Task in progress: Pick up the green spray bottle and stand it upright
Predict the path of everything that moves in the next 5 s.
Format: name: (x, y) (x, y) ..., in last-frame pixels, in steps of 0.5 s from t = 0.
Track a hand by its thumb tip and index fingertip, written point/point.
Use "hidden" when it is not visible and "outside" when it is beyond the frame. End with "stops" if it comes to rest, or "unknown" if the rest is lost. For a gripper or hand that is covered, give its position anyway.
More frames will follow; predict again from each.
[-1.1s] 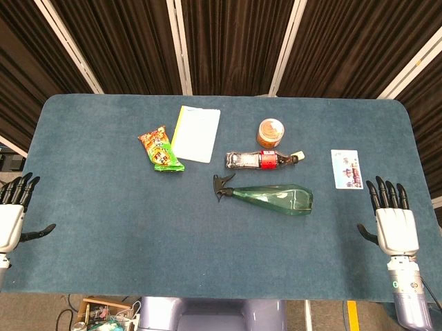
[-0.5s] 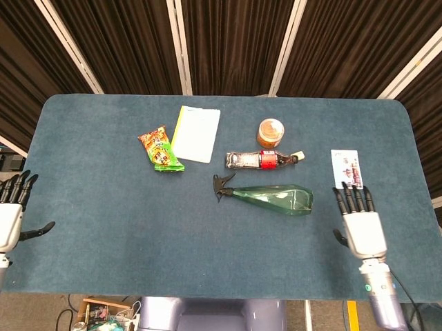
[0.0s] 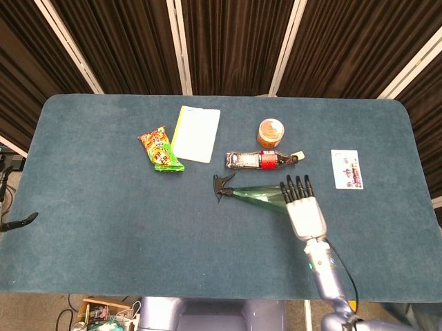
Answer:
green spray bottle: (269, 197) (269, 195) (269, 195) (269, 191) (273, 185) (273, 181) (286, 161) (319, 168) (323, 184) (315, 193) (309, 195)
left robot hand: (37, 213)/(12, 167) (35, 211)/(8, 165) (34, 212)/(8, 166) (34, 213)/(8, 167) (36, 214)/(10, 168) (37, 215)/(12, 169) (43, 217)/(19, 170) (47, 218)/(26, 171) (49, 219)/(30, 171) stops
right robot hand: (289, 212)/(281, 183) (266, 203)/(260, 179) (256, 199)/(253, 173) (254, 194)/(252, 173) (258, 190)/(257, 172) (262, 189)/(260, 165) (280, 181)/(291, 142) (311, 179)/(321, 151) (316, 193)/(322, 170) (308, 202)/(314, 179) (303, 204)/(308, 180)

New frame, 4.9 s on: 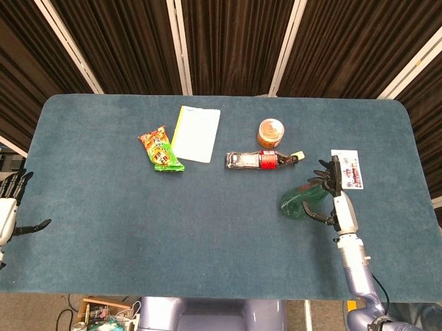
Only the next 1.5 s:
right robot hand: (304, 202)/(308, 180) (300, 212)/(309, 178) (296, 219)/(318, 175) (304, 225)/(324, 179)

